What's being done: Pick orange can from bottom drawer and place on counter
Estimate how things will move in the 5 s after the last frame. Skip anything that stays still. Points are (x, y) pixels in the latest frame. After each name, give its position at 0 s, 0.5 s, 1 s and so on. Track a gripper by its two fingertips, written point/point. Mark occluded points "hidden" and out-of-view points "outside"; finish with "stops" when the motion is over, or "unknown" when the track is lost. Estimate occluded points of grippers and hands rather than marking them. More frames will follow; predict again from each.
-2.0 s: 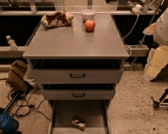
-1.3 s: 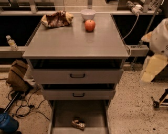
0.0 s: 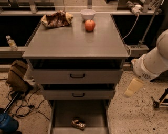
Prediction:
robot gripper with yellow fingers: (125, 96)/(132, 61) (117, 102)/(124, 73) (108, 108)/(115, 85) (105, 112)/(115, 88) (98, 123)/(114, 96) (95, 123)/(111, 97) (92, 122)/(109, 98) (88, 124)/(104, 102) (84, 126)/(99, 106) (83, 127)/(98, 106) (78, 128)/(92, 109)

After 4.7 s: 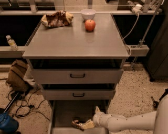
crushed orange can: (78, 125) (78, 125) (78, 125) (78, 125) (78, 125) (78, 125) (76, 127) (75, 129) stops
robot gripper with yellow fingers: (82, 127)/(97, 107) (76, 128)/(90, 111) (73, 130)/(87, 113) (71, 132)/(84, 115) (68, 133)/(81, 117) (68, 133)/(79, 118) (68, 131)/(76, 120) (69, 129)/(74, 122) (69, 129)/(73, 123) (68, 129)/(72, 124) (68, 129)/(74, 122)

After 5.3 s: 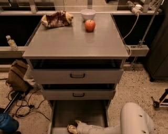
crushed orange can: (74, 129) (74, 129) (74, 129) (75, 129) (75, 129) (75, 129) (75, 129) (74, 123) (74, 118) (73, 116) (71, 110)
robot gripper with yellow fingers: (68, 130)/(76, 121) (68, 133)/(80, 118) (68, 133)/(80, 117) (67, 133)/(79, 117) (67, 133)/(78, 119) (67, 133)/(77, 121) (69, 130)/(75, 122) (67, 125)/(73, 116) (66, 120)/(73, 111) (66, 118)/(72, 109) (63, 113)/(69, 104)

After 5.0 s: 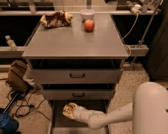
crushed orange can: (71, 110) (63, 100) (60, 95) (58, 92) (51, 81) (43, 70) (41, 67) (39, 55) (44, 46) (54, 41) (63, 40)
robot gripper with yellow fingers: (63, 113)/(69, 104) (54, 104)/(60, 93) (51, 100)/(57, 88) (50, 97)/(55, 84) (41, 87)/(46, 72) (32, 76)/(38, 60) (30, 75)/(35, 57) (30, 63)/(33, 45) (35, 53)/(39, 36) (46, 47)/(51, 32) (55, 45)/(60, 31)

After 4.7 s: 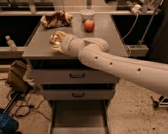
crushed orange can: (60, 41) (65, 39) (67, 37) (68, 36) (69, 37) (70, 38) (70, 39) (72, 38) (75, 37) stops
robot gripper with yellow fingers: (51, 47)/(56, 32) (56, 44)/(62, 30) (59, 42)/(65, 28) (61, 41)/(66, 27) (62, 42)/(67, 28) (62, 43)/(67, 30) (63, 44)/(67, 30) (62, 45)/(70, 25) (62, 46)/(73, 21) (61, 45)/(73, 15) (61, 40)/(74, 0)

